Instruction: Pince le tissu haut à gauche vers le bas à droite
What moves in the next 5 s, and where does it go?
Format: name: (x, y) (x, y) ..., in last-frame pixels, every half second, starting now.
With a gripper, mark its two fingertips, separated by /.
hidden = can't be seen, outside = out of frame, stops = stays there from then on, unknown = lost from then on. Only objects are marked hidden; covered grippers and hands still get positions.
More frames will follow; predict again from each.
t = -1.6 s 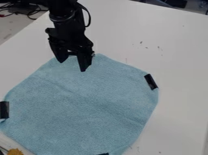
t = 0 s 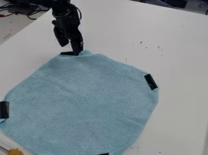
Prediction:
light blue cloth: (80, 104) (80, 104) (80, 103) (79, 98) (80, 91) (82, 83) (85, 89) (88, 96) (88, 99) (89, 101) (90, 103)
black robot gripper: (63, 47)/(76, 55) (65, 50)/(77, 57) (67, 49)/(76, 54) (69, 47)/(75, 50) (74, 40)/(77, 41) (81, 28)/(85, 29) (89, 45)/(92, 46) (94, 60)/(101, 65) (94, 66)/(106, 75) (93, 72)/(112, 86) (93, 76)/(115, 92)

